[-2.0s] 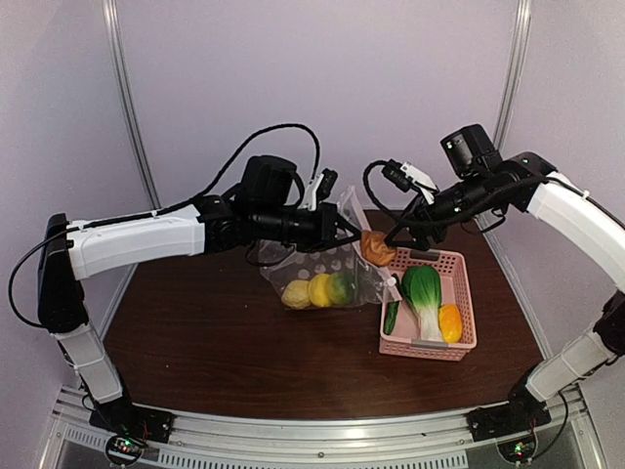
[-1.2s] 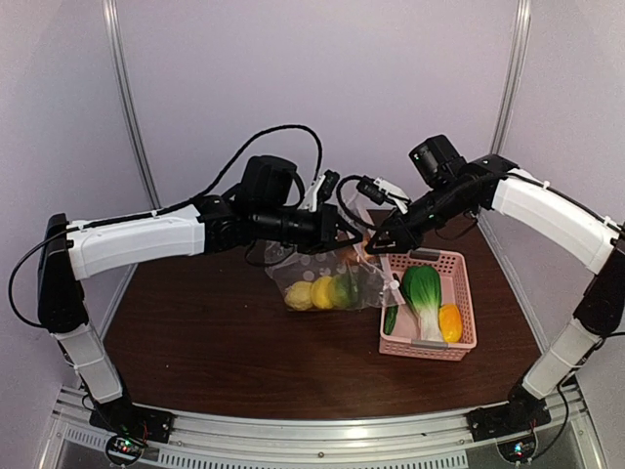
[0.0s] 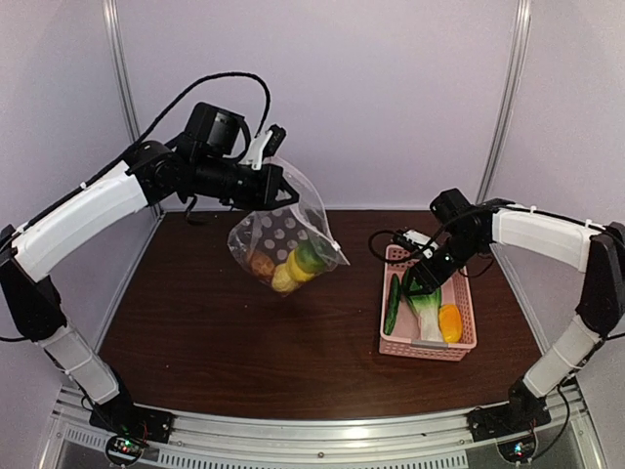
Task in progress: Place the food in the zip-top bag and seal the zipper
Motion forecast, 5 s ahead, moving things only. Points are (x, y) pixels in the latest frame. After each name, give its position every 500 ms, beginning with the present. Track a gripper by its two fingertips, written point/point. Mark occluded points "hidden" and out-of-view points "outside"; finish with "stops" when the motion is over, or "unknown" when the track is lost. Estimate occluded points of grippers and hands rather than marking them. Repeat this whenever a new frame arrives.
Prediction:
clear zip-top bag with white dots: (287, 234) (287, 249) (287, 249) (287, 249) (293, 249) (303, 248) (315, 249) (327, 251) (331, 250) (326, 244) (314, 252)
brown potato: (261, 265) (260, 276) (259, 276) (260, 276) (262, 274) (265, 271) (278, 274) (297, 282) (302, 286) (296, 278) (287, 283)
green cucumber: (393, 304) (393, 304) (393, 303) (399, 289) (413, 224) (397, 176) (369, 160) (357, 166) (347, 207) (328, 255) (319, 266)
pale yellow wrinkled fruit: (284, 278) (282, 290) (282, 290) (282, 290) (283, 290) (284, 289) (297, 291) (320, 297) (329, 299) (322, 293) (313, 297)
yellow lemon: (300, 266) (301, 281) (300, 281) (301, 281) (304, 281) (307, 282) (319, 282) (339, 283) (346, 281) (341, 276) (335, 280)
green-yellow citrus fruit: (311, 256) (311, 275) (312, 275) (313, 275) (318, 276) (323, 278) (334, 276) (352, 272) (358, 266) (352, 261) (346, 267)
left gripper: (299, 196)/(298, 200) (299, 218)/(298, 222) (300, 217)/(299, 221) (303, 219)/(302, 223) (315, 221)/(314, 224) (331, 220)/(330, 223) (340, 214)/(339, 217) (343, 206)/(342, 208) (342, 200)/(341, 203) (337, 200)/(336, 203) (327, 215)/(326, 217)
right gripper: (404, 287)/(411, 295) (390, 298)/(400, 300) (389, 296)/(400, 297) (396, 278)/(404, 280) (412, 212)/(414, 218) (398, 165)/(398, 170) (369, 151)/(370, 156) (356, 158)/(357, 163) (363, 174)/(361, 185) (402, 182)/(396, 197) (436, 268)/(451, 275)

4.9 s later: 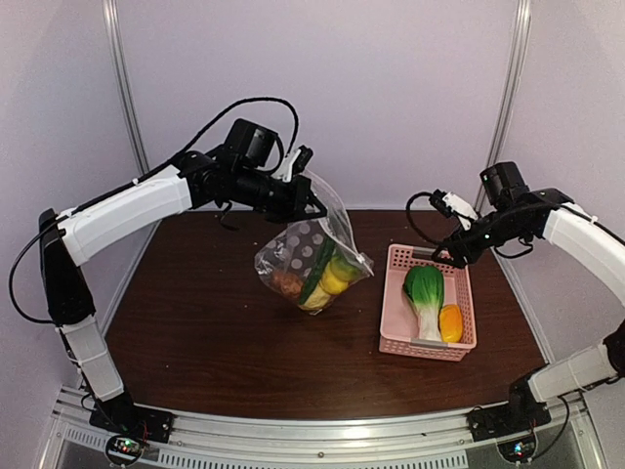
clear zip-top bag with white dots: (314, 251) (313, 255) (310, 256) (309, 256) (312, 253) (323, 243) (330, 241) (329, 255) (327, 264) (320, 248) (323, 252)
brown potato: (287, 283) (286, 283) (284, 284) (284, 284) (287, 282) (294, 275) (299, 274) (299, 285) (296, 296) (287, 275) (295, 285)
green cucumber: (319, 265) (318, 267) (315, 268) (314, 269) (318, 264) (327, 253) (334, 248) (333, 261) (330, 271) (318, 260) (323, 259)
bok choy: (425, 300) (425, 301) (425, 302) (424, 300) (420, 262) (408, 170) (392, 109) (371, 126) (376, 144) (372, 159) (353, 154)
pale yellow wrinkled fruit: (313, 297) (313, 297) (312, 298) (312, 298) (315, 295) (323, 288) (329, 287) (327, 301) (325, 311) (311, 294) (327, 297)
yellow lemon: (335, 279) (334, 281) (332, 282) (331, 282) (334, 279) (343, 270) (348, 268) (347, 281) (344, 293) (333, 279) (343, 272)
green-yellow citrus fruit: (346, 266) (344, 269) (341, 270) (339, 271) (343, 266) (353, 255) (360, 250) (358, 265) (356, 276) (345, 263) (351, 251)
left gripper: (327, 211)/(326, 214) (323, 218)/(322, 221) (318, 217)/(317, 220) (315, 217)/(314, 220) (321, 210)/(320, 213) (337, 190)/(336, 193) (347, 180)/(346, 183) (343, 194)/(342, 197) (343, 202)/(342, 205) (343, 192)/(342, 194) (341, 185)/(340, 188)
right gripper: (433, 255)/(447, 263) (432, 285)/(451, 288) (420, 284)/(441, 285) (416, 281)/(433, 280) (417, 239)/(424, 239) (415, 141)/(417, 144) (406, 76)/(405, 81) (382, 96)/(382, 101) (387, 114)/(388, 119) (380, 129)/(381, 134) (361, 120)/(362, 126)

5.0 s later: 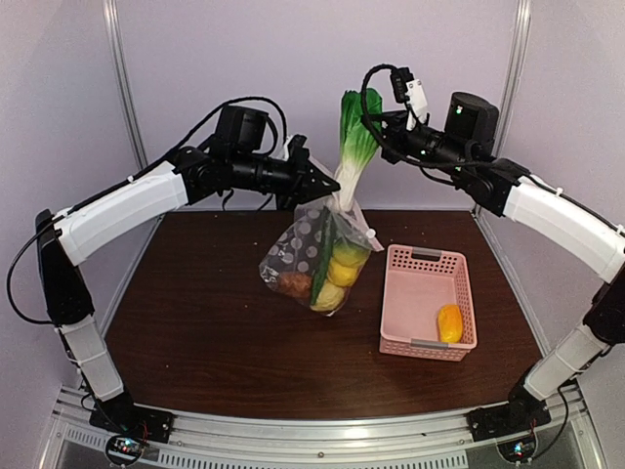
clear zip-top bag with white dots: (323, 251) (322, 264) (318, 257) (318, 259) (319, 264) (320, 268) (321, 271) (308, 288) (319, 269) (293, 261) (306, 268)
brown potato: (295, 284) (297, 300) (293, 291) (296, 293) (302, 299) (305, 303) (307, 306) (280, 325) (300, 305) (269, 296) (278, 306)
green cucumber: (323, 258) (325, 272) (318, 265) (320, 267) (324, 271) (326, 275) (327, 277) (309, 300) (320, 289) (294, 275) (308, 282)
bok choy: (353, 151) (337, 204) (330, 209) (324, 215) (317, 224) (315, 234) (314, 243) (304, 261) (324, 207) (306, 222) (299, 242)
pale yellow wrinkled fruit: (327, 296) (334, 309) (329, 300) (334, 300) (342, 303) (344, 308) (344, 312) (320, 337) (331, 324) (309, 310) (320, 319)
yellow lemon: (343, 272) (345, 281) (340, 272) (342, 271) (345, 273) (348, 278) (350, 285) (330, 307) (343, 296) (317, 283) (330, 293)
green-yellow citrus fruit: (351, 251) (351, 258) (348, 250) (346, 250) (346, 253) (348, 259) (351, 264) (336, 284) (347, 272) (319, 259) (334, 270)
left gripper: (341, 186)/(340, 189) (338, 182)/(337, 185) (336, 179)/(335, 182) (335, 185)/(334, 188) (333, 193)/(332, 196) (332, 198)/(331, 202) (331, 203)/(330, 206) (331, 207)/(330, 210) (296, 212)/(295, 215) (302, 196)/(301, 199) (311, 200)/(311, 203)
right gripper: (362, 117)/(363, 123) (341, 172)/(343, 178) (380, 141)/(363, 154) (373, 162)/(361, 174) (348, 205)/(349, 212) (343, 209)/(347, 215) (346, 202)/(348, 207) (341, 228)/(345, 235) (352, 179)/(355, 183) (321, 196)/(323, 200) (315, 184)/(318, 189)

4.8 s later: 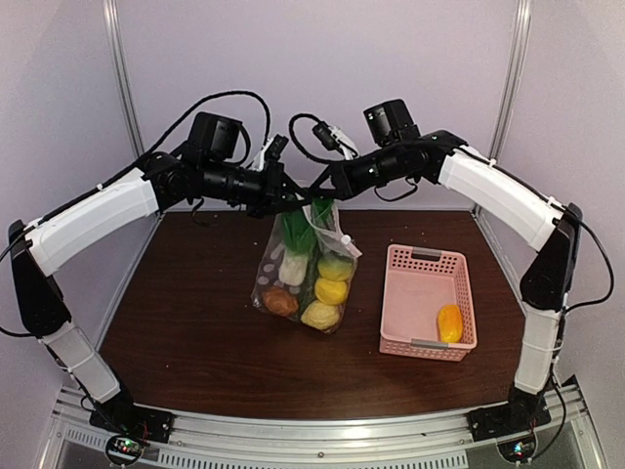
clear zip-top bag with white dots: (307, 266) (304, 273) (304, 278) (302, 255) (312, 248) (319, 251) (328, 252) (325, 259) (323, 261) (321, 263) (320, 265)
brown potato: (279, 301) (275, 318) (274, 318) (276, 295) (303, 252) (354, 252) (337, 241) (345, 249) (347, 253) (350, 256) (351, 257)
green cucumber: (309, 278) (306, 290) (306, 292) (305, 273) hidden hidden hidden hidden hidden hidden hidden
bok choy: (301, 236) (296, 254) (299, 255) (299, 234) (312, 244) (318, 260) (329, 258) (324, 265) (322, 267) (320, 270) (320, 272)
orange-yellow mango: (450, 323) (450, 323) (450, 323) (450, 323) (450, 323) (450, 323) (450, 323) (450, 323) (451, 323) (434, 325) (421, 328)
pale yellow wrinkled fruit: (320, 315) (318, 327) (317, 329) (311, 313) (302, 267) hidden (303, 258) hidden hidden hidden hidden
yellow lemon: (331, 290) (328, 300) (327, 303) (324, 288) hidden hidden hidden hidden hidden hidden hidden
green-yellow citrus fruit: (335, 267) (331, 276) (331, 279) (330, 264) hidden hidden (308, 273) (303, 276) (301, 278) stops
left gripper: (311, 199)/(311, 202) (311, 203)/(311, 206) (312, 204)/(311, 207) (294, 185)/(293, 188) (299, 209)/(297, 212) (319, 226)/(317, 229) (327, 219)/(325, 222) (325, 227)/(323, 230) (323, 229)/(321, 232) (322, 232)/(320, 235) (321, 234)/(319, 237)
right gripper: (308, 190)/(311, 194) (331, 172)/(334, 177) (326, 195)/(329, 200) (322, 186)/(324, 190) (334, 214)/(337, 218) (380, 224)/(385, 229) (440, 304)/(459, 306) (439, 317)/(457, 310) (441, 321)/(459, 310) (426, 315)/(446, 306) (418, 324)/(439, 311)

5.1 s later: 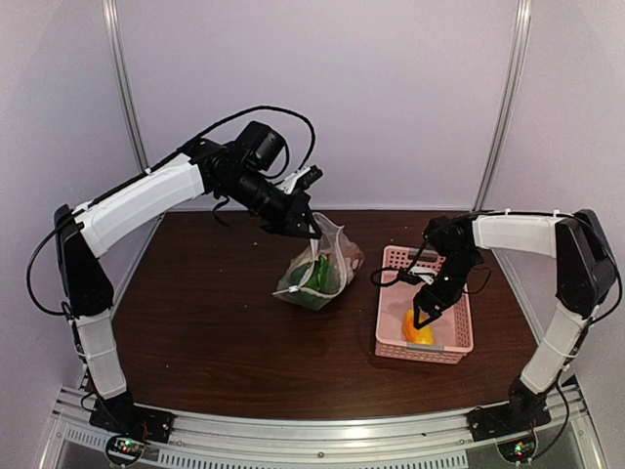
clear zip-top bag with white dots: (320, 266) (318, 267) (334, 259) (348, 266) (348, 259) (347, 266) (346, 262) (343, 261) (352, 246) (356, 242) (359, 243)
brown potato: (351, 257) (351, 258) (342, 249) hidden hidden (324, 275) (325, 272) (317, 271) hidden hidden hidden
bok choy: (320, 273) (320, 274) (334, 266) (355, 262) (355, 254) (351, 265) (347, 262) (345, 263) (350, 247) stops
orange-yellow mango: (417, 328) (416, 323) (407, 217) (367, 189) (365, 200) (370, 230) (367, 234) (361, 232) (358, 221) stops
pale yellow wrinkled fruit: hidden hidden (303, 269) (311, 304) (312, 294) (309, 306) (307, 298) (307, 302) (342, 300) (353, 301) (355, 304)
yellow lemon: hidden hidden (303, 278) (318, 308) (321, 297) (325, 310) (318, 303) (321, 306) (348, 296) (354, 293) (357, 298)
green-yellow citrus fruit: (298, 281) (297, 282) (312, 284) (335, 300) (337, 292) (338, 301) (333, 297) (335, 297) (353, 283) (355, 280) (358, 284)
left gripper: (321, 234)/(319, 237) (321, 235)/(319, 238) (339, 220)/(337, 223) (347, 206)/(346, 209) (350, 205)/(350, 208) (349, 207)/(348, 210) (347, 208)/(346, 211) (345, 212)/(343, 216) (359, 255)/(347, 255) (347, 266)/(335, 262) (362, 261)/(341, 256)
right gripper: (416, 327)/(437, 314) (403, 320)/(421, 309) (400, 206)/(414, 197) (363, 180)/(378, 174) (358, 193)/(375, 175) (359, 196)/(379, 171) (371, 215)/(385, 198) (366, 213)/(369, 217) (365, 194)/(366, 198) (364, 187)/(364, 191) (365, 187)/(365, 191)

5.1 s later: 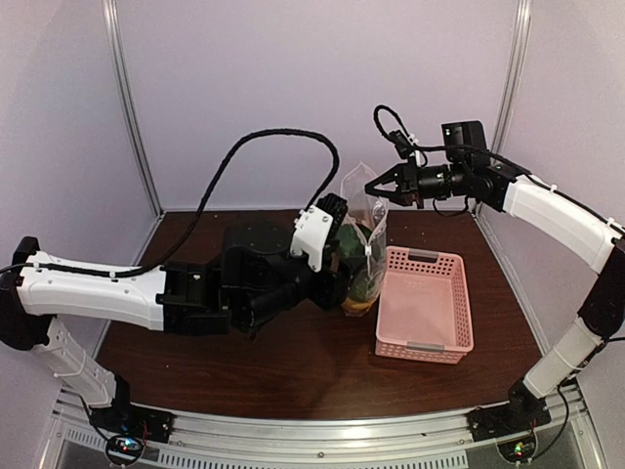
clear zip-top bag with white dots: (359, 243) (360, 244) (359, 246) (335, 295) (329, 318) (338, 318) (355, 307) stops
green cucumber: hidden hidden hidden (330, 342) (333, 342) (339, 340) (348, 332) stops
bok choy: (353, 244) (355, 246) (358, 245) (344, 289) (346, 312) (361, 318) (381, 317) stops
orange-yellow mango: (357, 223) hidden hidden hidden hidden (336, 322) (358, 313) stops
pale yellow wrinkled fruit: (355, 305) (360, 306) (357, 307) (296, 364) (272, 384) (276, 373) (290, 348) stops
yellow lemon: (357, 299) (362, 300) (359, 301) (307, 348) (288, 363) (294, 353) (306, 336) stops
green-yellow citrus fruit: (359, 285) (362, 286) (362, 286) (316, 324) (299, 341) (308, 340) (328, 325) stops
left gripper: (365, 260)/(342, 254) (374, 264)/(357, 257) (360, 257)/(353, 253) (337, 244)/(334, 246) stops
right gripper: (365, 187)/(365, 191) (367, 187)/(368, 191) (371, 184)/(372, 189) (387, 173)/(388, 189) (367, 196)/(373, 216) (338, 229)/(348, 247) (335, 232)/(342, 247) (340, 231)/(344, 243) (338, 232)/(343, 245) (340, 236)/(342, 244) (341, 238)/(342, 243)

